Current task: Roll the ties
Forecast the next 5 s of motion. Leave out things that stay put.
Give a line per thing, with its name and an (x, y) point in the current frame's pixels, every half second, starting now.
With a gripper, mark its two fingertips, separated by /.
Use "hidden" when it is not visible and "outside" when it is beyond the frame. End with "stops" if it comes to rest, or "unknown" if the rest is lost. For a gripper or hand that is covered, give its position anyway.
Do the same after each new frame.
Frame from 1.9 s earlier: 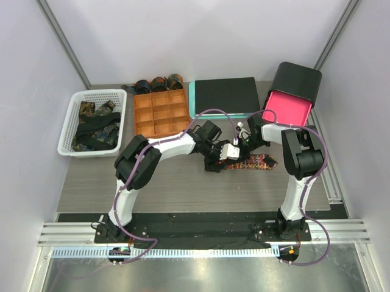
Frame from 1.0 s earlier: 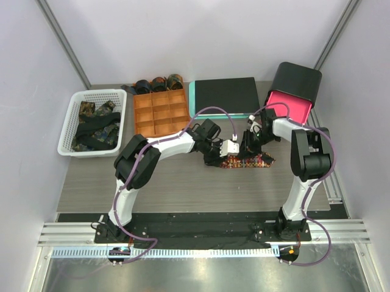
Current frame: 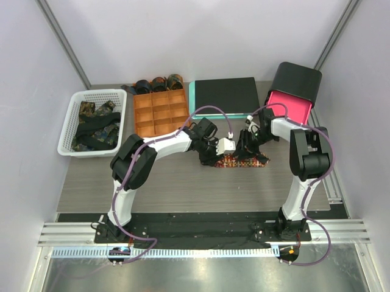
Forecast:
red patterned tie: (241, 160) (241, 159) (240, 158) (241, 159) (241, 159) (240, 159) (239, 159) (235, 159) (232, 159) (234, 158) (236, 157)
robot's left gripper: (213, 158)/(213, 165) (212, 158)/(213, 166) (211, 155)/(211, 167) (211, 152)/(214, 167) (221, 154)/(222, 168) (221, 157)/(222, 162) (217, 156)/(218, 160) (213, 156)/(214, 161) (212, 156)/(213, 160) (209, 153)/(212, 165) (215, 149)/(217, 164)
robot's right gripper: (233, 156)/(237, 159) (217, 154)/(222, 158) (224, 158)/(224, 158) (228, 160)/(228, 160) (228, 161)/(228, 161) (234, 156)/(236, 157) (236, 160)/(238, 162) (232, 159)/(236, 162) (220, 155)/(224, 158) (224, 158)/(224, 158) (228, 159)/(228, 159)

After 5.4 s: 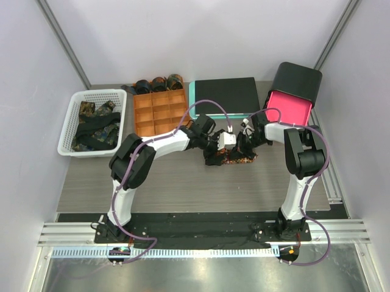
red patterned tie: (237, 157) (233, 159) (227, 166) (225, 169) (228, 167) (231, 166) (232, 167) (232, 168) (231, 168) (232, 168) (234, 167)
robot's left gripper: (221, 150)/(222, 165) (220, 159)/(220, 164) (212, 165)/(212, 170) (212, 163)/(212, 169) (211, 161)/(212, 172) (213, 154)/(215, 169) (224, 159)/(224, 174) (222, 164)/(222, 171) (221, 164)/(222, 171) (221, 162)/(222, 175) (224, 159)/(226, 174)
robot's right gripper: (229, 159)/(229, 159) (229, 157)/(232, 158) (226, 161)/(229, 163) (221, 161)/(226, 164) (223, 163)/(223, 163) (230, 166)/(230, 166) (230, 166)/(230, 166) (229, 163)/(233, 165) (226, 158)/(231, 161) (231, 166)/(231, 166) (235, 166)/(235, 167)

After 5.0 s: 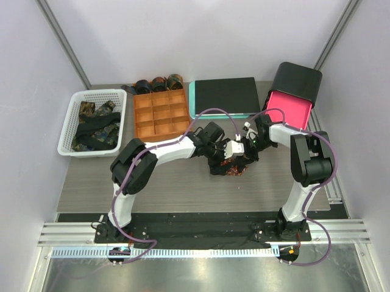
red patterned tie: (234, 167) (234, 167) (232, 168) (233, 169) (230, 168) (229, 164) (214, 138) (200, 112) (186, 119) (184, 122) (182, 124)
robot's left gripper: (224, 159)/(225, 174) (228, 164)/(229, 170) (227, 166)/(228, 171) (227, 166)/(227, 171) (226, 166)/(227, 171) (226, 166)/(226, 171) (210, 152)/(216, 169) (172, 137)/(186, 149) (143, 143)/(163, 148) (138, 147)/(158, 152) (137, 148)/(157, 153)
robot's right gripper: (234, 166)/(235, 166) (236, 167)/(236, 167) (236, 165)/(247, 168) (233, 164)/(248, 170) (231, 163)/(241, 170) (234, 165)/(234, 165) (235, 157)/(235, 157) (210, 109)/(211, 109) (190, 118)/(190, 117) (186, 119)/(187, 119) (184, 125)/(185, 125)

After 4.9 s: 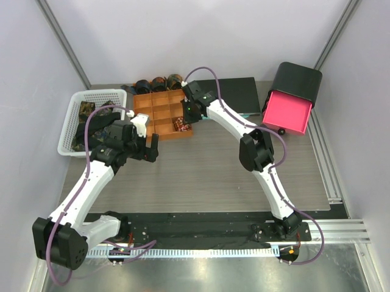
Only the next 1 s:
robot's left gripper: (137, 148)/(157, 153) (138, 148)/(158, 152) (147, 127)/(167, 131)
robot's right gripper: (185, 124)/(185, 124) (175, 122)/(187, 121) (187, 99)/(205, 97)

